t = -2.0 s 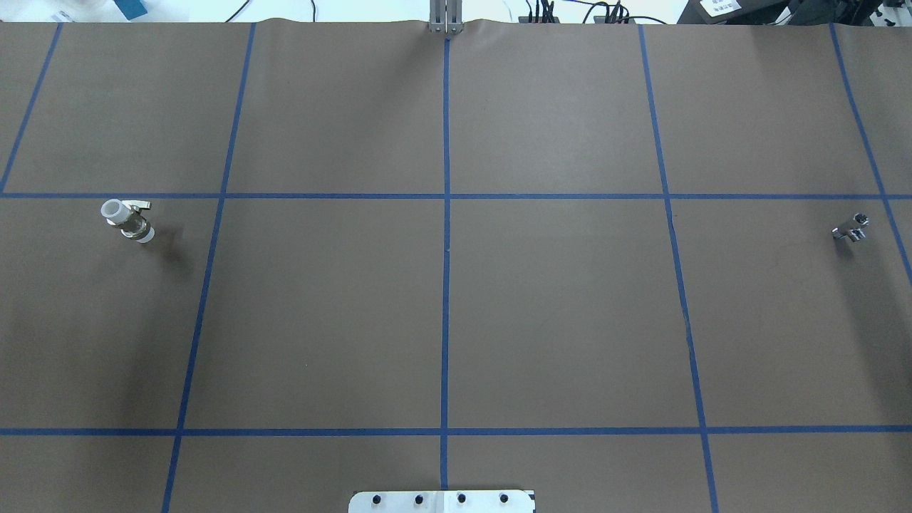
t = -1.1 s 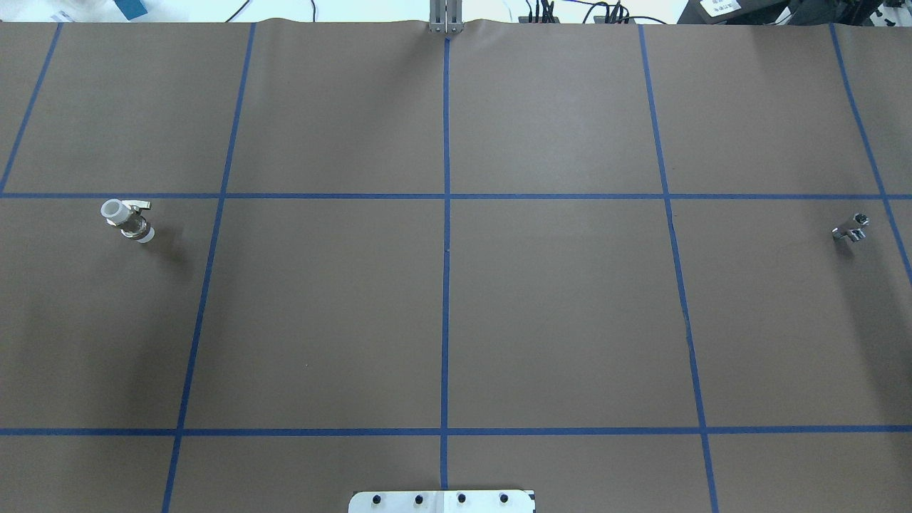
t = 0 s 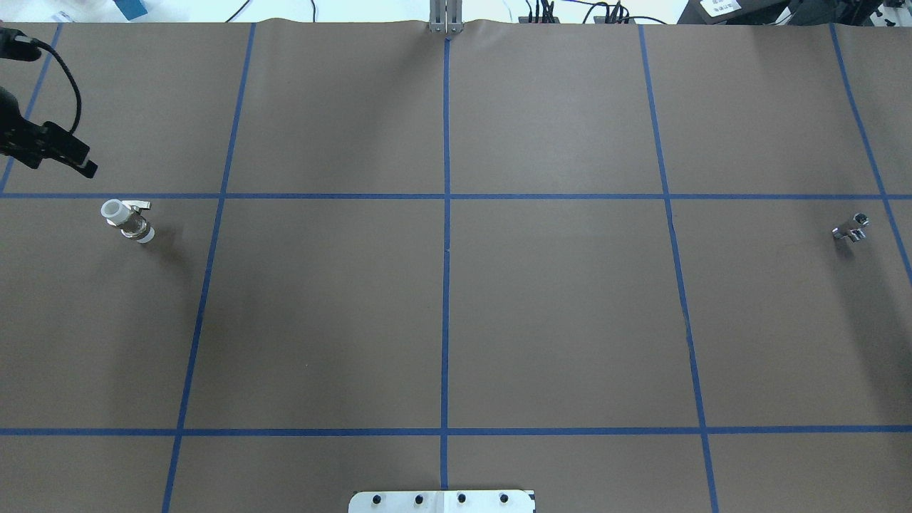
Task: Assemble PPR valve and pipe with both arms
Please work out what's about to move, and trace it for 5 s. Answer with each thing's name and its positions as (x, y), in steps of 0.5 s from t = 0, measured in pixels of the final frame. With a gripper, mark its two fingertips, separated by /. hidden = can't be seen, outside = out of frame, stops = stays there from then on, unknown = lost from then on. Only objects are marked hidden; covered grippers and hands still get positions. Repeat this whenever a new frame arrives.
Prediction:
white PPR valve with metal body: (128, 221) (128, 221) (128, 221) (128, 221) (130, 221) (139, 219) (148, 217) (223, 212) (369, 194) (437, 188) (449, 195)
robot's left gripper: (35, 161)/(86, 170) (69, 182)/(121, 191) (83, 197)/(136, 207) (94, 204)/(145, 212) (97, 209)/(143, 217) (110, 221)/(135, 226) (110, 225)/(138, 228) (198, 208)/(227, 207) (355, 195)/(383, 192) (423, 190)/(450, 188) (428, 200)/(454, 199)

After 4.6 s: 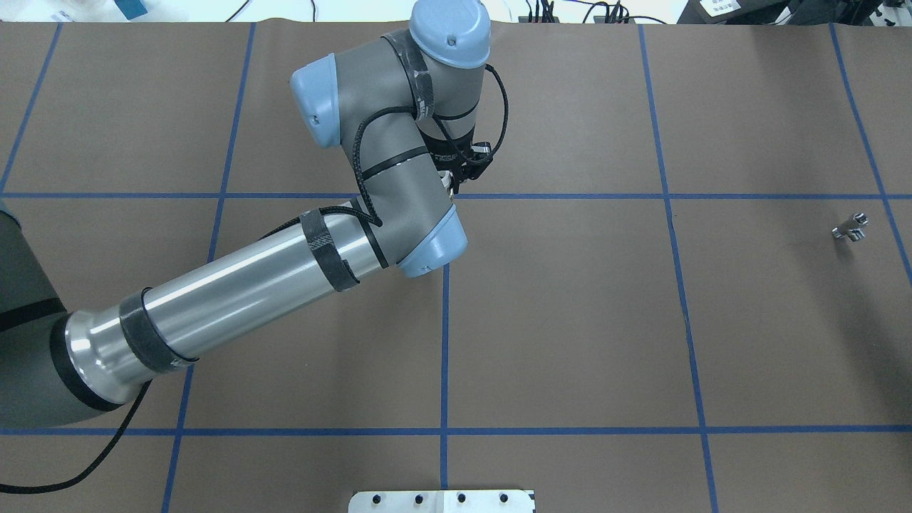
white PPR valve with metal body: (447, 187) (450, 197) (452, 208) (453, 214) (452, 217) stops
robot's left gripper: (426, 192)/(453, 190) (427, 202)/(453, 201) (430, 212)/(456, 211) (433, 217)/(458, 217) (432, 218)/(457, 218) (433, 220)/(458, 220) (424, 221)/(457, 222) (416, 218)/(468, 220) (423, 197)/(478, 199) (343, 170)/(402, 173) (282, 167)/(342, 175)
robot's right gripper: outside outside outside outside outside outside outside outside outside (909, 186)/outside (887, 197)/outside

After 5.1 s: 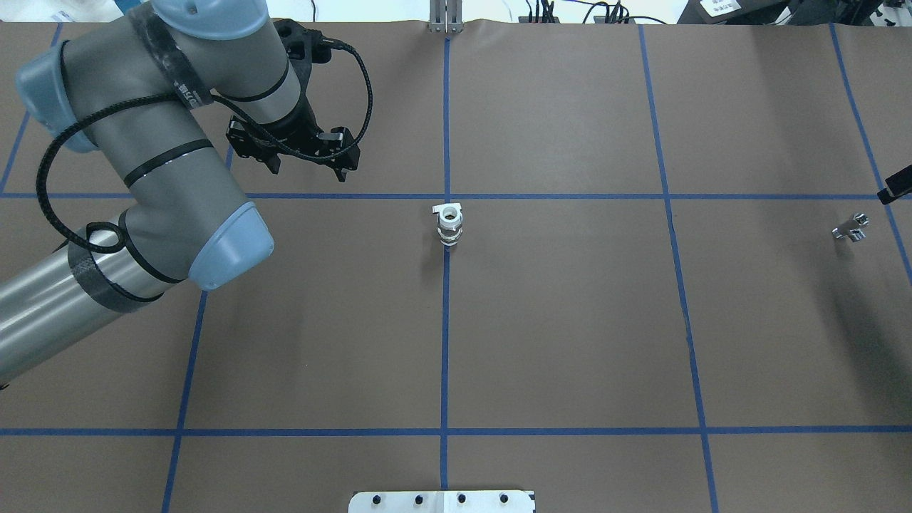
robot's right gripper: (882, 200)/outside (848, 209)/(894, 200) (835, 220)/(881, 212) (830, 227)/(870, 219) (830, 233)/(871, 224) (832, 234)/(869, 227) (834, 236)/(867, 228) (836, 235)/(864, 229) (834, 232)/(859, 227) stops

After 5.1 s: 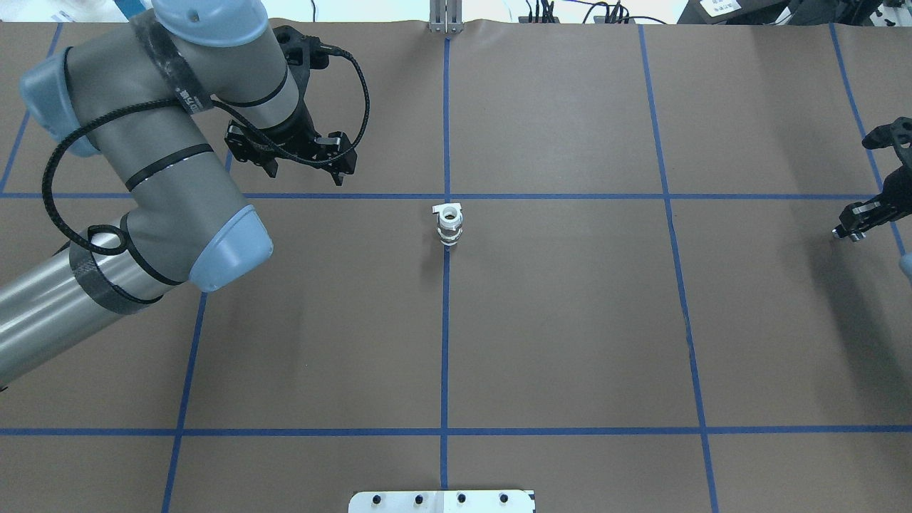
small chrome pipe fitting: (851, 228) (840, 185) (829, 142) (765, 112) (605, 114) (510, 145) (468, 175) (443, 196) stops
robot's left gripper: (277, 171)/(337, 179) (277, 171)/(337, 179) (275, 166)/(335, 175) (222, 142)/(280, 157) (150, 131)/(207, 150) (139, 136)/(195, 155) (145, 137)/(198, 155) stops
robot's right gripper: (839, 233)/(855, 229) (853, 212)/(867, 210) (820, 136)/(836, 135) (706, 112)/(724, 115) (573, 121)/(592, 128) (486, 156)/(505, 162) (447, 186)/(465, 190) (436, 200)/(455, 204) stops

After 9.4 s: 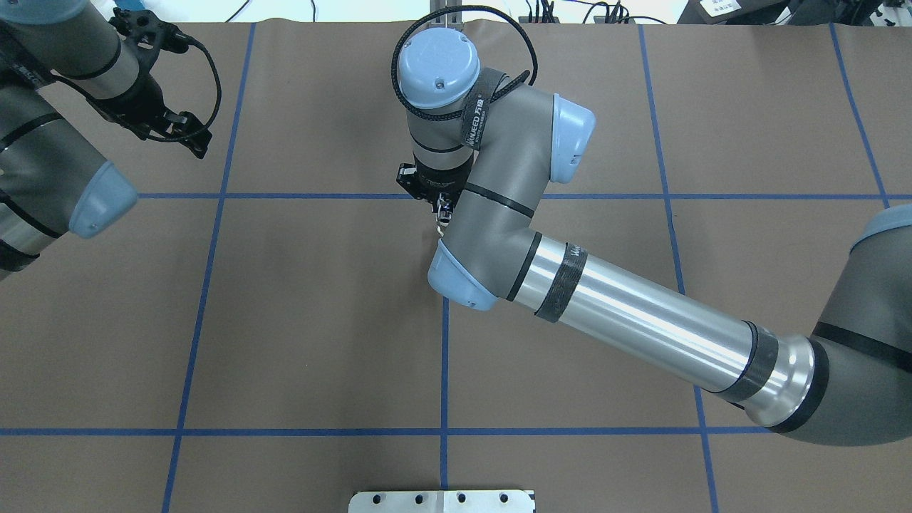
robot's left gripper: (149, 135)/(201, 153) (148, 135)/(201, 153) (149, 135)/(201, 153) (123, 124)/(175, 142) outside/(46, 119) outside outside outside outside stops
robot's right gripper: (438, 208)/(456, 211) (427, 205)/(470, 212) (420, 198)/(474, 208) (457, 160)/(518, 169) (664, 121)/(731, 116) (862, 118)/outside outside outside outside outside outside

